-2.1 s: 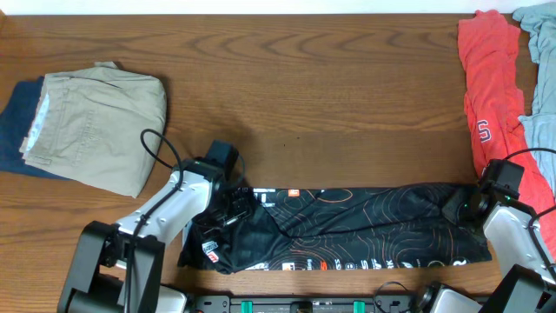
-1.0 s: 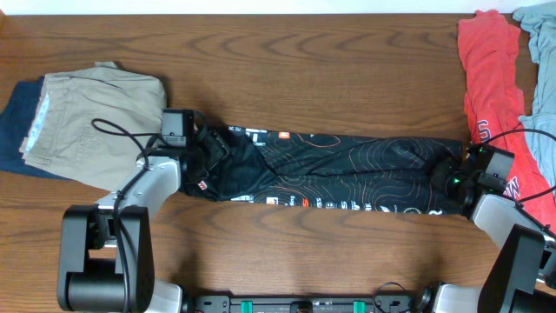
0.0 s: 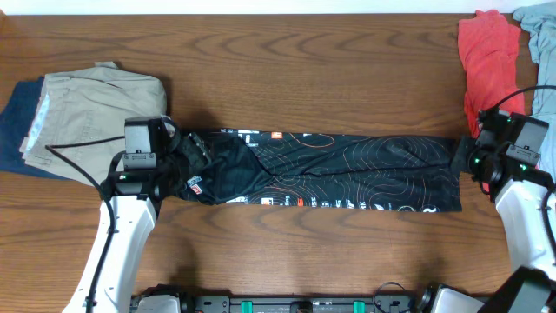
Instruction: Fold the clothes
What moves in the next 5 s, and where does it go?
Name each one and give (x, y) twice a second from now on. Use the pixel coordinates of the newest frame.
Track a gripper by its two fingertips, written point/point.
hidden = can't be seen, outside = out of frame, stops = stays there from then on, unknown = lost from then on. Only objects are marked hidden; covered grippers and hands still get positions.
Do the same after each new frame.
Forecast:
black printed jersey: (317, 170) (317, 169) (318, 169) (319, 169) (315, 170) (304, 170) (297, 170) (293, 170) stops
robot's left gripper: (193, 154)/(216, 139) (194, 168)/(217, 154) (194, 169)/(217, 154) (192, 172)/(216, 157) (193, 176)/(216, 161) (193, 178)/(217, 163) (193, 180)/(217, 165) stops
robot's right gripper: (454, 147)/(462, 150) (444, 168)/(465, 175) (444, 168)/(463, 174) (450, 173)/(450, 173) (449, 158)/(449, 158) (395, 164)/(396, 164) (368, 169)/(369, 169) (354, 170)/(356, 170) (345, 164)/(349, 165) (333, 159)/(355, 159) (339, 142)/(364, 140)

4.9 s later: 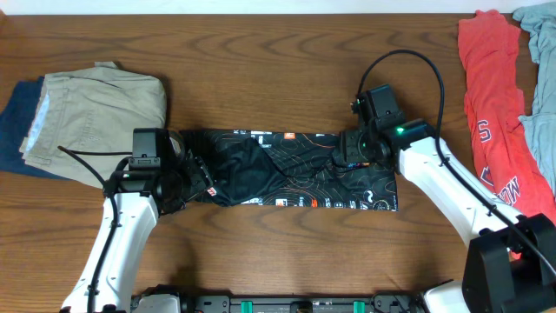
robot's right gripper: (341, 147)/(366, 146) (335, 139)/(355, 136) (338, 143)/(354, 141) (340, 137)/(340, 137) (322, 133)/(337, 130) (346, 153)/(366, 149) (351, 187)/(371, 183) (338, 198)/(343, 196) (324, 207)/(333, 202) (334, 144)/(349, 141) (327, 142)/(340, 141)

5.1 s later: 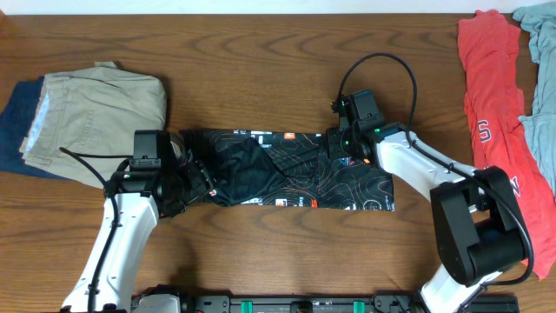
black printed jersey: (289, 170) (289, 170) (289, 170) (289, 170) (289, 170) (280, 172) (258, 173) (281, 175) (289, 175) stops
robot's left gripper: (193, 187)/(218, 172) (193, 187)/(218, 172) (184, 169)/(217, 159) (175, 162)/(208, 155) (197, 158)/(208, 156) (197, 171)/(198, 170) (193, 146)/(194, 145) (281, 151)/(282, 151) (312, 152)/(313, 152) (327, 156)/(341, 156) (254, 123)/(272, 117)
robot's right gripper: (325, 143)/(338, 142) (320, 135)/(336, 133) (345, 161)/(368, 159) (352, 180)/(377, 179) (352, 180)/(377, 178) (366, 174)/(394, 174) (399, 166)/(429, 172) (399, 168)/(429, 173) (398, 171)/(428, 177) (395, 170)/(427, 176) (343, 155)/(368, 151)

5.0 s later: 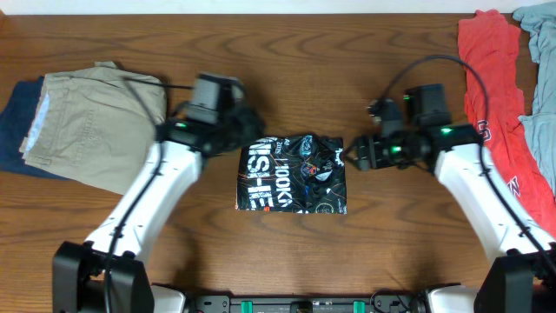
robot's left gripper: (254, 123)/(272, 117) (230, 139)/(249, 130) (230, 146)/(248, 137) (230, 146)/(248, 138) (230, 146)/(248, 138) (229, 146)/(248, 138) (229, 146)/(248, 138) (231, 149)/(252, 141) (236, 154)/(260, 147) (236, 155)/(260, 149) (235, 159)/(259, 152)
robot's right gripper: (343, 155)/(368, 151) (312, 166)/(332, 158) (332, 149)/(334, 149) (332, 149)/(355, 148) (315, 184)/(328, 182) (335, 201)/(343, 200) (347, 219)/(347, 219) (348, 201)/(359, 201) (343, 172)/(358, 171) (341, 154)/(341, 154) (347, 166)/(359, 166)

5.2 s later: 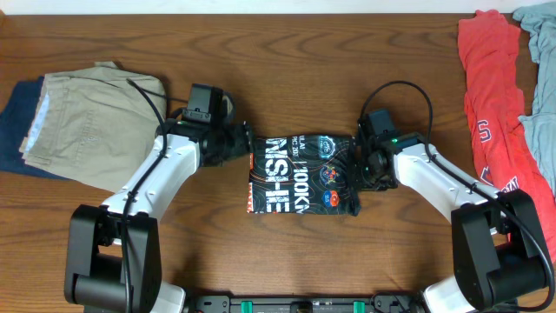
black printed jersey: (303, 175) (303, 175) (303, 175) (302, 183) (291, 192) (281, 199) (281, 199) (281, 199) (285, 206) (262, 183) (173, 118)
robot's left gripper: (238, 138)/(264, 132) (246, 121)/(268, 117) (257, 135)/(264, 134) (257, 168)/(260, 167) (239, 227)/(241, 226) (227, 218)/(250, 212) (234, 152)/(269, 152) (252, 153)/(282, 151) (288, 171)/(289, 171) (256, 148)/(257, 148) (137, 69)/(138, 69)
robot's right gripper: (353, 185)/(363, 185) (346, 185)/(356, 186) (329, 205)/(337, 204) (335, 210)/(344, 210) (328, 163)/(341, 161) (334, 176)/(349, 173) (342, 183)/(360, 180) (342, 184)/(361, 180) stops

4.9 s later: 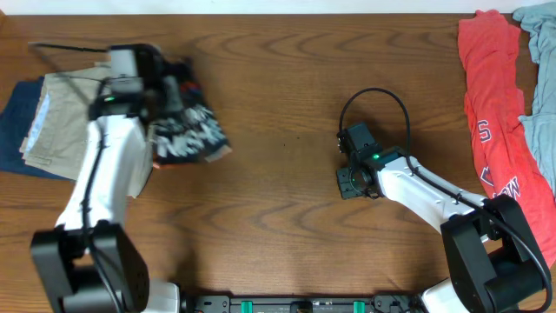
black printed jersey: (181, 117) (144, 120) (108, 123) (100, 123) stops
robot's left gripper: (166, 79)/(167, 79) (58, 89)/(58, 88) (46, 109)/(65, 94) (11, 112)/(47, 81) (137, 80)/(176, 66) (207, 160)/(246, 157) (192, 173)/(234, 170) (176, 174)/(222, 175) (152, 197)/(204, 203) stops
robot's right gripper: (345, 187)/(363, 183) (345, 187)/(363, 183) (345, 188)/(363, 184) (344, 188)/(366, 184) (323, 180)/(361, 176) (328, 171)/(363, 177) (356, 199)/(392, 212) (348, 187)/(386, 191) (362, 169)/(405, 171) (369, 209)/(412, 213) (377, 207)/(421, 212)

